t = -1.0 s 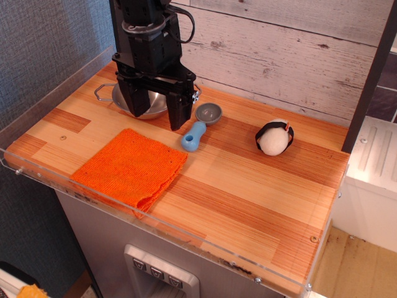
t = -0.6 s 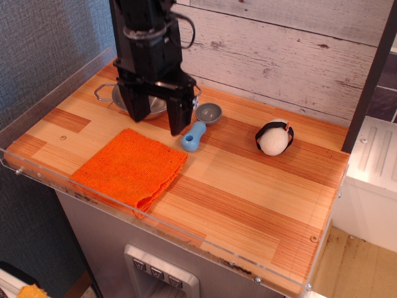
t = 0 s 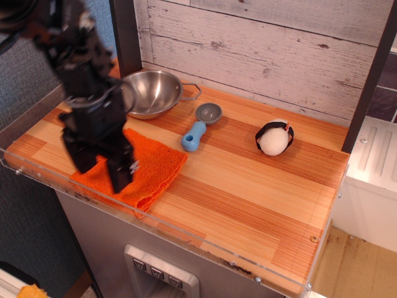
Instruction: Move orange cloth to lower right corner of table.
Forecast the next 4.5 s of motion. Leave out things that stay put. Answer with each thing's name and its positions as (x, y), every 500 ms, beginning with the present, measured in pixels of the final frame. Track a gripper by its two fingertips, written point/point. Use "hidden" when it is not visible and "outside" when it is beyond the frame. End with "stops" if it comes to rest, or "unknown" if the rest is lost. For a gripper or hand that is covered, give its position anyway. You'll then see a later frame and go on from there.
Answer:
orange cloth: (131, 169) (131, 169) (131, 169) (131, 169) (131, 169) (141, 174) (189, 194) (243, 201) (259, 204) (259, 204)
black robot gripper: (85, 171)/(120, 191) (86, 166)/(121, 184) (105, 154)/(140, 171) (103, 170)/(138, 189) (104, 176)/(138, 194) (113, 179)/(148, 198) (159, 196)/(197, 218) (215, 203)/(261, 221) (228, 203)/(275, 225) (223, 172)/(274, 195)

